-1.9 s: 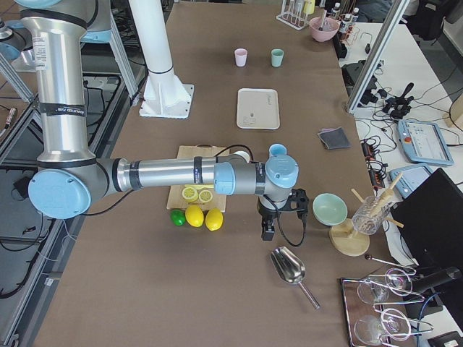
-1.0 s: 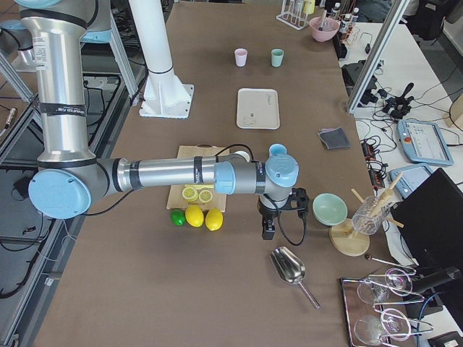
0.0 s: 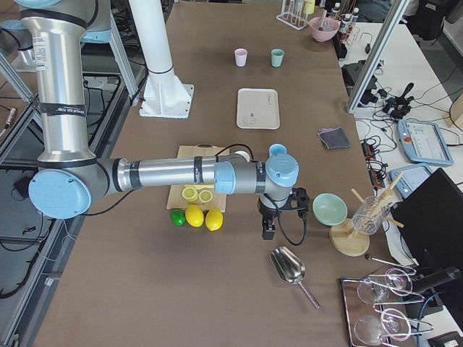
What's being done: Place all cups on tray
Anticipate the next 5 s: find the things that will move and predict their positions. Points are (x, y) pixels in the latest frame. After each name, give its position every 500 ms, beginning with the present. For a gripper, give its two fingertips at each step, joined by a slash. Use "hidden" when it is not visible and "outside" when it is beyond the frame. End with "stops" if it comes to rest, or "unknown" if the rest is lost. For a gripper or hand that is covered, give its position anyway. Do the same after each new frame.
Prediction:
white cup: (241, 163) (241, 163) (241, 163) (241, 163) (241, 163) (241, 163) (241, 163) (241, 163) (240, 162) (242, 148) (246, 132)
robot's left gripper: outside outside outside outside (273, 1)/(269, 7) (271, 11)/(269, 16) (270, 15)/(268, 20) (270, 15)/(268, 20) (269, 18)/(266, 23) (265, 24)/(263, 29) (255, 37)/(253, 42)
robot's right gripper: (264, 210)/(265, 235) (264, 210)/(265, 234) (268, 200)/(270, 224) (268, 184)/(273, 207) (271, 160)/(277, 181) (266, 153)/(269, 172) (249, 153)/(251, 172) (240, 157)/(242, 174) (239, 165)/(239, 169) (242, 152)/(242, 152) (249, 131)/(249, 131)

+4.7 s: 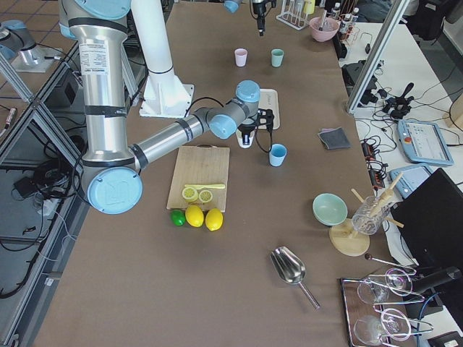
white cup: (245, 138) (248, 127) (251, 116) (253, 109) stops
pink cup: (241, 57) (241, 57) (241, 57) (241, 57) (242, 58) (248, 56) (254, 55) (258, 56) hidden hidden hidden
robot's left gripper: (262, 29)/(260, 34) (250, 40)/(248, 45) (245, 43)/(242, 48) (242, 48)/(240, 51) (241, 51)/(241, 52) (245, 48)/(245, 48) (254, 49)/(254, 50) (258, 51)/(258, 51) (255, 60)/(255, 60) (243, 75)/(243, 75) (243, 82)/(243, 83)
robot's right gripper: (245, 141)/(245, 142) (252, 124)/(252, 124) (254, 115)/(254, 115) (253, 111)/(253, 111) (253, 110)/(253, 110) (252, 110)/(252, 111) (248, 111)/(248, 112) (251, 113)/(251, 116) (256, 101)/(256, 113) (269, 99)/(268, 114) (280, 114)/(281, 130)

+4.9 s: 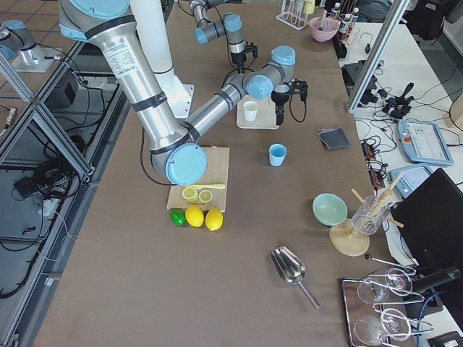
blue cup: (277, 155) (277, 155) (277, 155) (277, 155) (277, 155) (277, 153) (278, 138) (279, 122) (280, 110) (281, 107) (283, 104)
robot's left gripper: (242, 81)/(242, 81) (244, 83)/(244, 84) (245, 81)/(245, 84) (251, 70)/(251, 78) (263, 59)/(262, 67) (272, 48)/(271, 55) (285, 32)/(283, 39) (291, 29)/(287, 37) (287, 38)/(284, 45) (281, 43)/(278, 50) (279, 47)/(276, 51)
robot's right gripper: (278, 109)/(278, 124) (283, 125)/(285, 141) (283, 134)/(285, 150) (284, 147)/(286, 163) (278, 149)/(280, 164) (276, 153)/(277, 161) (278, 150)/(278, 150) (279, 126)/(279, 127) (279, 113)/(279, 114) (280, 109)/(280, 110) (283, 107)/(283, 108)

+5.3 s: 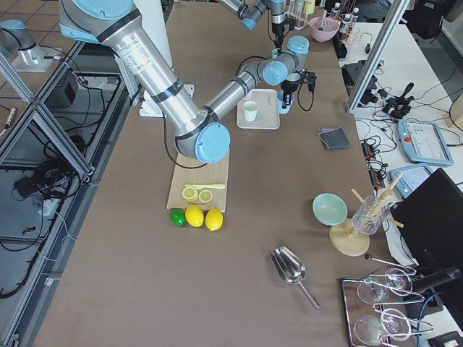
blue cup: (284, 103) (278, 106) (274, 109) (273, 109) (272, 110) (272, 110) (272, 110) (272, 110) hidden hidden (272, 110)
green cup: (278, 57) (282, 55) (284, 56) (278, 63) (272, 71) (268, 79) (266, 86) (265, 93) stops
robot's left gripper: (279, 49)/(278, 51) (281, 48)/(281, 48) (286, 46)/(286, 46) (287, 48)/(287, 48) (277, 60)/(277, 60) (266, 74)/(266, 75) (264, 83)/(264, 83) (264, 84)/(264, 85) (268, 68)/(266, 74) (275, 36)/(273, 43) (284, 12)/(283, 19)
robot's right gripper: (284, 107)/(284, 108) (279, 111)/(279, 111) (272, 113)/(272, 114) (273, 109)/(273, 114) (282, 101)/(282, 115) (286, 113)/(289, 129) (293, 122)/(295, 139) (296, 123)/(298, 141) (299, 134)/(303, 152) (300, 166)/(305, 185) (300, 187)/(301, 209)

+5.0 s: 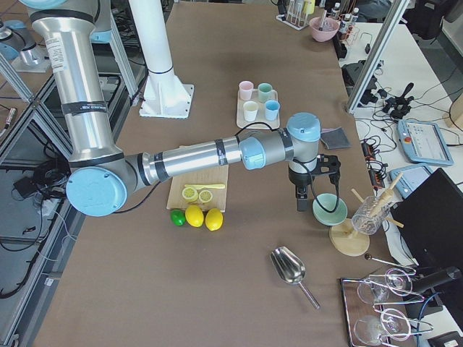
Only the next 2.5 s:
robot's left gripper: (285, 11)/(283, 18) outside/(283, 5) outside outside stops
robot's right gripper: (300, 188)/(301, 210) (285, 200)/(283, 224) (267, 214)/(265, 239) (256, 222)/(252, 247) (264, 212)/(262, 237) (266, 209)/(264, 234)

